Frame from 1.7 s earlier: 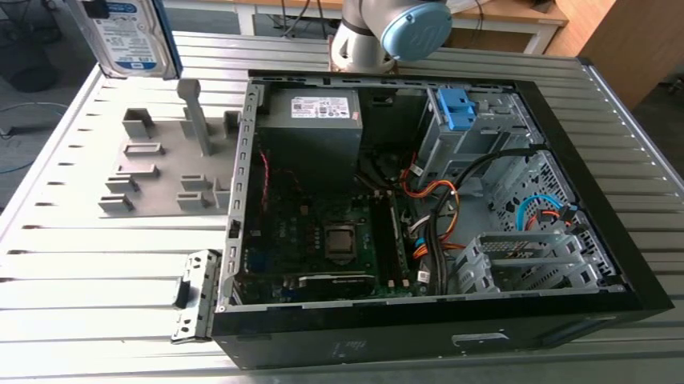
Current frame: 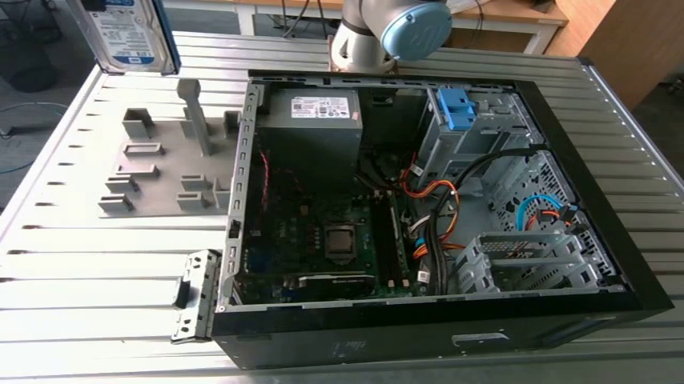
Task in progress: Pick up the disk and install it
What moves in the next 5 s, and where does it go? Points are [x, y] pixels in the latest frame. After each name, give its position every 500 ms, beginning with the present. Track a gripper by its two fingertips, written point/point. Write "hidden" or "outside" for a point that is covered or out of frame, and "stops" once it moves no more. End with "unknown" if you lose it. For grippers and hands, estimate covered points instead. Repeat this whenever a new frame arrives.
gripper: outside/[96, 8] outside/[96, 7] outside/[95, 6] outside/[94, 4] outside/[94, 3] outside/[93, 2] outside/[93, 1] outside stops

